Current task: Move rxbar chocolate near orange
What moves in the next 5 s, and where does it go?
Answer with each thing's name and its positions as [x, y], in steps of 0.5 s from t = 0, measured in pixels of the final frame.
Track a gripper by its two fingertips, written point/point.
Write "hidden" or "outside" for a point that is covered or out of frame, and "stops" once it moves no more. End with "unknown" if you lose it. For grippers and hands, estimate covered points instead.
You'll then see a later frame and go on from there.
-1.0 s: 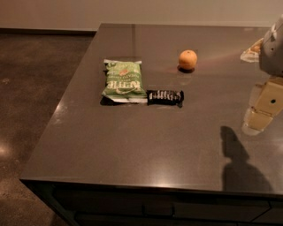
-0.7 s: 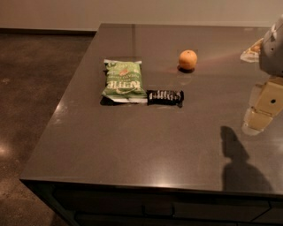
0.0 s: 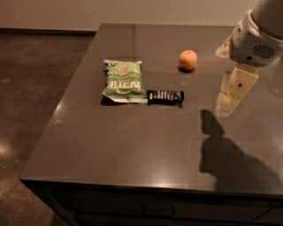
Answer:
black chocolate RXBAR: [165, 97] [165, 97] [165, 97] [165, 97] [165, 97] [166, 98] [166, 100] [179, 95] [192, 90] [193, 86] [195, 81]
robot gripper: [221, 114]/[217, 53] [202, 112]/[199, 60] [183, 109]/[181, 66] [173, 114]/[174, 73] [168, 115]/[169, 81] [168, 111]/[168, 86] [168, 107]/[168, 92] [180, 101]/[180, 87] [192, 95]/[193, 83] [193, 91]/[194, 79] [194, 86]/[195, 75]

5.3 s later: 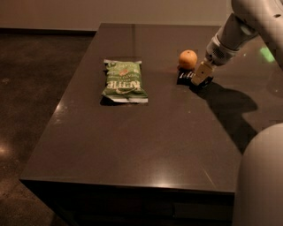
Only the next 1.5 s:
robot gripper: [195, 83]/[196, 72] [195, 82]/[197, 71] [192, 85]/[197, 67] [188, 90]/[198, 63]

